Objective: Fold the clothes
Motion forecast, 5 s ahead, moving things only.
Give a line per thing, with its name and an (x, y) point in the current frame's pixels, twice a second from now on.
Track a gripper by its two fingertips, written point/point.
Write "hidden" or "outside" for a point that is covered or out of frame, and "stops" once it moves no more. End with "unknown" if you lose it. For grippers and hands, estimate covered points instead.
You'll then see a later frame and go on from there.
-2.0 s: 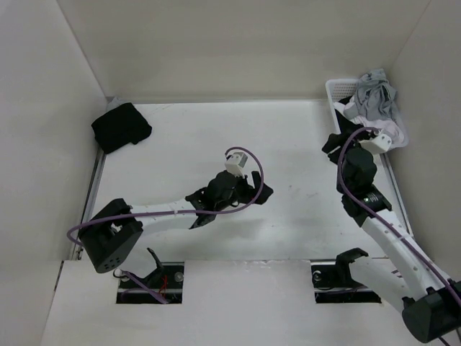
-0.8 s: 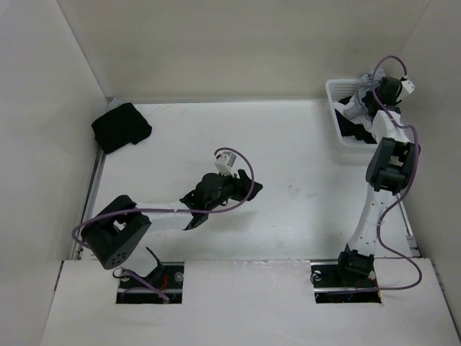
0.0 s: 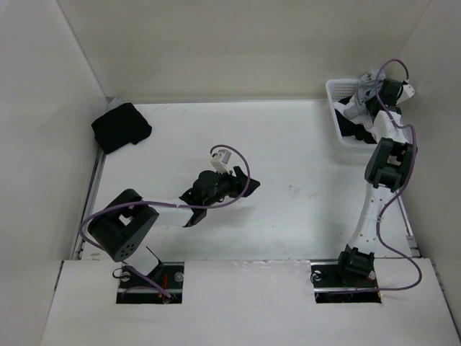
gray tank top: (372, 96) (365, 98) (296, 155) (237, 204) (239, 204) (242, 200) (243, 187) (235, 213) (235, 219) (238, 203) (239, 198)
robot's left gripper: (249, 181)/(259, 182) (248, 181)/(258, 182) (213, 160)/(221, 157) (174, 173)/(182, 165) (193, 195)/(205, 188) (210, 195)/(212, 194) (203, 165)/(205, 164) (174, 188)/(187, 183) (187, 197)/(205, 194) (199, 191)/(215, 188) (190, 196)/(200, 194)
robot's right gripper: (372, 106)/(372, 106) (375, 65)/(375, 65) (318, 52)/(318, 52) (231, 229)/(241, 225) (273, 208)/(284, 211) (268, 205)/(268, 206) (259, 164)/(259, 164) (264, 215)/(265, 215) (268, 212)/(275, 214) (272, 143)/(280, 147) (274, 196)/(286, 199)

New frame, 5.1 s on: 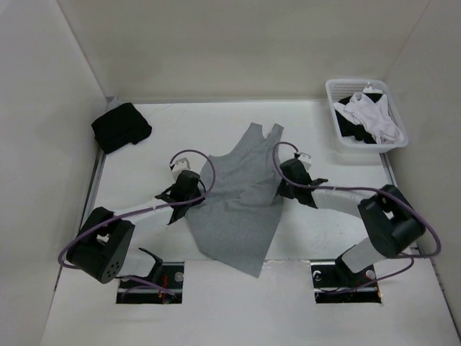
gray tank top: (239, 198) (248, 172) (247, 171) (246, 170) (244, 171) (241, 173) stops
robot's left gripper: (198, 194)/(200, 193) (203, 174)/(209, 172) (187, 199)/(197, 194) (203, 199)/(205, 198) (208, 174)/(210, 173) (196, 179)/(202, 174) (173, 209)/(181, 203) (179, 204)/(185, 199) (184, 205)/(186, 204) stops
robot's right gripper: (279, 188)/(281, 189) (278, 129)/(289, 134) (266, 188)/(271, 189) (273, 191)/(284, 193) (278, 190)/(290, 194) (276, 189)/(288, 192) (284, 189)/(289, 190) (286, 196)/(294, 199) (284, 199)/(296, 203) (279, 207)/(288, 209) (282, 211)/(291, 214)

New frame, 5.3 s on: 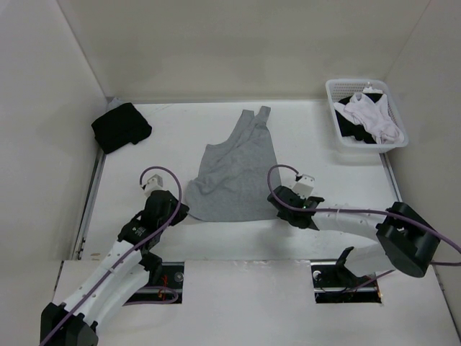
gray tank top: (240, 174) (244, 177) (250, 191) (253, 196) (255, 180) (257, 166) (258, 165) (259, 163) (259, 163) (254, 164) (249, 166)
robot's left gripper: (186, 208)/(187, 207) (183, 197)/(184, 196) (176, 203)/(178, 202) (189, 194)/(191, 193) (201, 141)/(202, 140) (213, 125)/(218, 120) (202, 175)/(210, 170) (206, 190)/(211, 186) (208, 188)/(212, 184) (199, 181)/(201, 180) (194, 184)/(195, 183)
robot's right gripper: (283, 210)/(288, 211) (285, 207)/(285, 207) (289, 256)/(289, 256) (302, 238)/(302, 238) (316, 172)/(316, 172) (308, 135)/(309, 135) (292, 168)/(292, 168) (297, 199)/(300, 201) (295, 199)/(302, 202) (289, 206)/(297, 211) (280, 206)/(280, 206)

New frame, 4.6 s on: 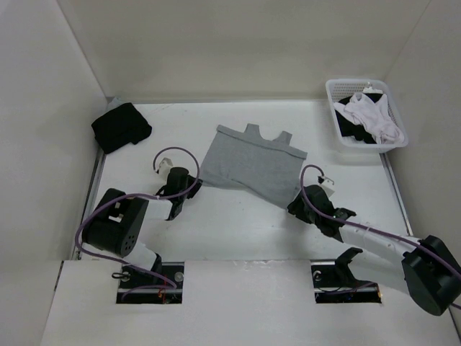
gray tank top: (254, 164) (248, 166) (244, 169) (241, 187) (236, 147) (222, 157) (217, 169) (217, 169) (217, 169) (228, 179) (220, 214)
robot's left gripper: (199, 181)/(201, 180) (194, 184)/(195, 183) (180, 176)/(181, 174) (175, 164)/(176, 163) (170, 122)/(171, 121) (175, 200)/(176, 199) (173, 197)/(174, 195) (173, 197)/(174, 195) (174, 197)/(175, 195) (171, 171)/(172, 170) (139, 169)/(140, 168)
robot's right gripper: (289, 206)/(297, 211) (280, 206)/(280, 206) (294, 184)/(294, 184) (297, 171)/(297, 171) (301, 118)/(301, 118) (288, 201)/(294, 206) (268, 191)/(277, 195) (266, 186)/(272, 190) (270, 189)/(271, 190) (281, 182)/(281, 182) (309, 197)/(309, 197)

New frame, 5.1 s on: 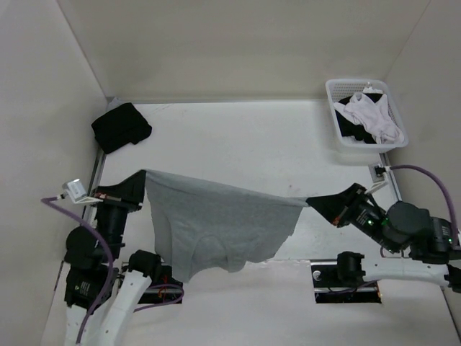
gray tank top: (218, 222) (222, 202) (226, 183) (227, 178) (226, 183) (226, 183) (229, 184) (233, 185) (222, 186) stops
robot's left gripper: (142, 170)/(143, 169) (179, 167)/(180, 166) (179, 144)/(181, 142) (168, 179)/(169, 178) (160, 189)/(165, 182) (189, 179)/(194, 174) (200, 174)/(205, 171) (187, 169)/(191, 166) (178, 170)/(182, 165) (204, 190)/(215, 185) (172, 191)/(184, 181)
robot's right gripper: (307, 197)/(307, 197) (289, 171)/(289, 171) (281, 144)/(281, 144) (281, 183)/(281, 183) (277, 194)/(287, 198) (267, 181)/(271, 184) (283, 184)/(283, 184) (233, 164)/(233, 164) (199, 179)/(209, 179) (264, 196)/(269, 197) (282, 191)/(298, 195)

